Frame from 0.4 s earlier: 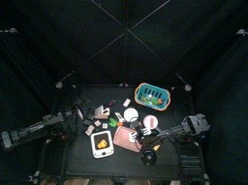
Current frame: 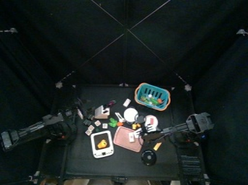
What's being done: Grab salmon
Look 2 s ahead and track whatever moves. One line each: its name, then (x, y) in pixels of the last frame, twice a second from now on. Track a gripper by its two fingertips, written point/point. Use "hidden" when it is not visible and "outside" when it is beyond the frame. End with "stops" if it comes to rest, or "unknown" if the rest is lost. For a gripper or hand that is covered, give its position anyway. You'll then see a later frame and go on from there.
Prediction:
left gripper: (95, 108)/(89, 100) (95, 108)/(89, 100) (95, 108)/(89, 100) (96, 109)/(90, 101) (97, 112)/(94, 104)
right gripper: (134, 133)/(145, 128) (143, 125)/(155, 120) (146, 124)/(157, 119) (147, 124)/(157, 119) (145, 124)/(156, 120)

